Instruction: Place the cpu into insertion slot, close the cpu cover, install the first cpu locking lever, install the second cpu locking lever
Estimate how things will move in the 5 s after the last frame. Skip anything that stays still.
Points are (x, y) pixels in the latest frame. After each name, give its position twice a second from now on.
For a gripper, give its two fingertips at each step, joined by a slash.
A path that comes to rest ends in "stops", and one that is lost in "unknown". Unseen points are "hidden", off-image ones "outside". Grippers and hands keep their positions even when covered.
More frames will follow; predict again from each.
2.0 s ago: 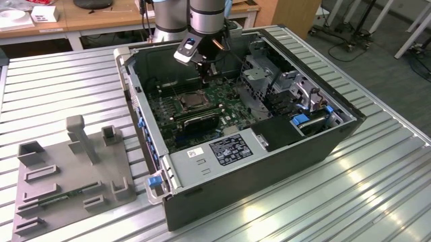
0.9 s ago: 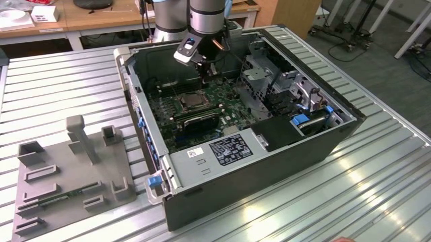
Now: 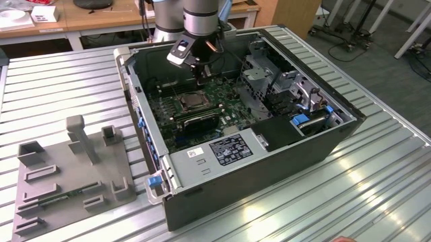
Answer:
metal cpu locking lever: (204, 93) (201, 94) (200, 94) (199, 94) (199, 94) (199, 95) (198, 95) stops
gripper: (201, 92)/(201, 91) (195, 93)/(195, 93) (193, 94)/(193, 94) (193, 94)/(193, 94) (192, 95)/(192, 94) (192, 95)/(192, 95) (192, 95)/(192, 95) (191, 95)/(191, 95) (189, 95)/(189, 95) stops

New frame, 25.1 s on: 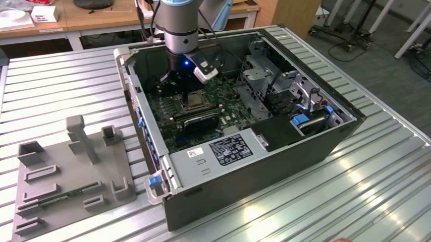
gripper: (186, 102)/(186, 102) (186, 101)/(186, 101) (186, 99)/(186, 99) (186, 96)/(186, 96) (186, 95)/(186, 95) (187, 94)/(187, 94) (191, 94)/(190, 94) (194, 93)/(193, 93) stops

